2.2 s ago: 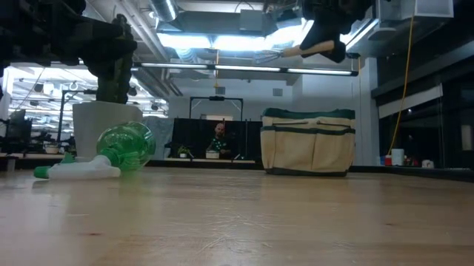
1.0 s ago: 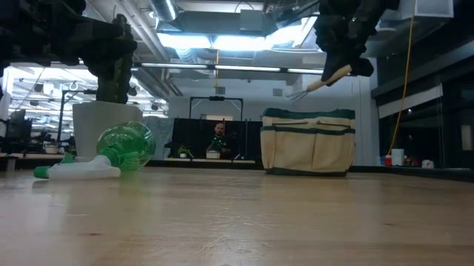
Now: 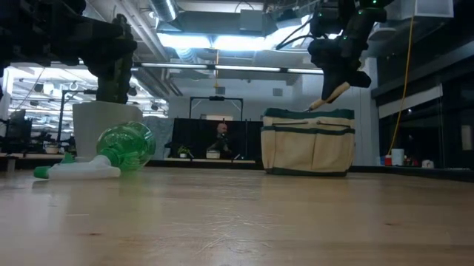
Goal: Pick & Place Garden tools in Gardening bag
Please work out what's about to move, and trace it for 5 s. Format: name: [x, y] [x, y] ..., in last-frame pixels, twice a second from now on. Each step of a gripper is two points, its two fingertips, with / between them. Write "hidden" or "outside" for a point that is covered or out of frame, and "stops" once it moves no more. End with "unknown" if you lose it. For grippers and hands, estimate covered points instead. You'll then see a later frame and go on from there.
wooden-handled garden fork: [326, 99] [324, 99] [320, 99] [314, 98] [309, 97] hidden hidden hidden hidden hidden hidden
robot's right gripper: [326, 92]/[329, 94] [329, 93]/[332, 95] [316, 89]/[319, 92] [313, 88]/[316, 91] [313, 88]/[316, 91] [312, 86]/[317, 92] [299, 78]/[304, 85] [271, 47]/[273, 57] [250, 24]/[252, 35] [236, 43]/[240, 56] [233, 62]/[238, 75]

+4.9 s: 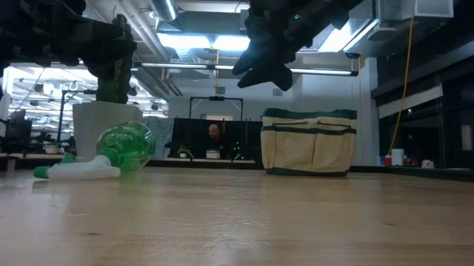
robot's left gripper: [135, 44]/[122, 32] [135, 44]/[122, 32] [135, 44]/[122, 32] [135, 44]/[122, 32] [135, 44]/[122, 32] [135, 44]/[122, 32] [135, 44]/[122, 32] [135, 45]/[122, 32] [134, 61]/[120, 53] [133, 46]/[120, 25] [137, 44]/[126, 22]
robot's right gripper: [234, 62]/[240, 75] [231, 49]/[233, 63] [238, 53]/[238, 66] [251, 63]/[246, 72] [249, 40]/[242, 53] [240, 16]/[232, 32] outside/[238, 16] outside/[245, 17] [269, 26]/[255, 42] [278, 42]/[259, 59] [271, 73]/[257, 84]

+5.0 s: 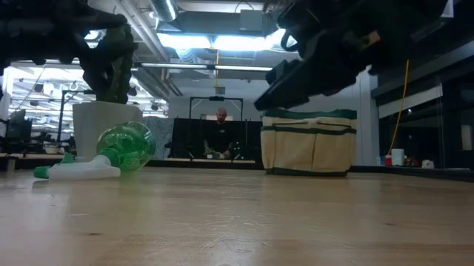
robot's left gripper: [137, 44]/[126, 22] [155, 18]/outside [156, 10]/outside [142, 65]/[131, 54] [141, 85]/[129, 77] [122, 99]/[113, 93] [80, 120]/[73, 115] [71, 137]/[50, 139] [78, 144]/[60, 150] [79, 167]/[58, 178] [75, 169]/[54, 177]
robot's right gripper: [271, 73]/[257, 84] [255, 110]/[242, 119] [238, 140]/[231, 145] [238, 158]/[231, 161] stops

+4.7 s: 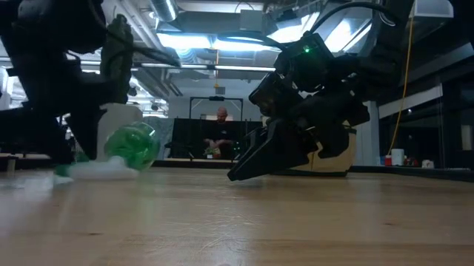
green spray bottle: [119, 154] [115, 153] [118, 148] [148, 133] [177, 118] [202, 103] [212, 85] [222, 66] [232, 50] [248, 15] [256, 5]
robot's left gripper: [91, 160]/[71, 171] [81, 171]/[69, 175] [98, 167]/[93, 169] [137, 155]/[136, 156] [189, 127]/[189, 127] [222, 96]/[223, 96] [233, 85]/[233, 85] [247, 59]/[247, 58] [252, 45]/[252, 44] outside outside

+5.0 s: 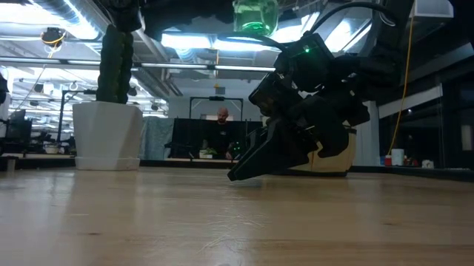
green spray bottle: [256, 5] [253, 22] [250, 29] [252, 36] [276, 48] [300, 60] [326, 100] [350, 155] [358, 159] stops
robot's left gripper: outside [258, 3]/[258, 2] [263, 18]/[263, 17] [269, 26]/[270, 25] [305, 17]/[306, 15] [318, 44]/[319, 42] [315, 52]/[317, 46] [311, 53]/[312, 44] [302, 29]/[300, 21] [255, 15]/[254, 12] [212, 41]/[212, 38]
robot's right gripper: [239, 158]/[231, 162] [239, 158]/[231, 162] [239, 158]/[231, 162] [239, 158]/[231, 162] [239, 158]/[231, 162] [239, 158]/[231, 162] [239, 158]/[231, 162] [239, 158]/[231, 162] [239, 158]/[231, 162] [234, 146]/[230, 157] [285, 84]/[276, 102]

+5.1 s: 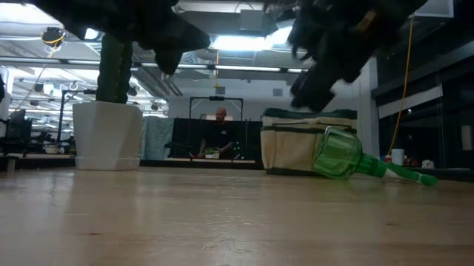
green spray bottle: [358, 160] [358, 160] [358, 160] [358, 160] [358, 160] [358, 160] [347, 137] [333, 109] [319, 80] [315, 80] [316, 91]
robot's left gripper: [208, 42]/[207, 39] [200, 45]/[199, 42] [205, 56]/[204, 54] [205, 58]/[204, 56] [203, 56]/[203, 54] [203, 57]/[203, 54] [200, 59]/[200, 57] stops
robot's right gripper: [303, 73]/[292, 91] [402, 66]/[383, 83] [391, 67]/[377, 87] [418, 118]/[399, 125] [408, 139]/[395, 138] [404, 161]/[392, 157] [397, 160]/[395, 159] [374, 127]/[371, 128] [335, 62]/[333, 64] [331, 79]/[329, 79] [331, 86]/[329, 85]

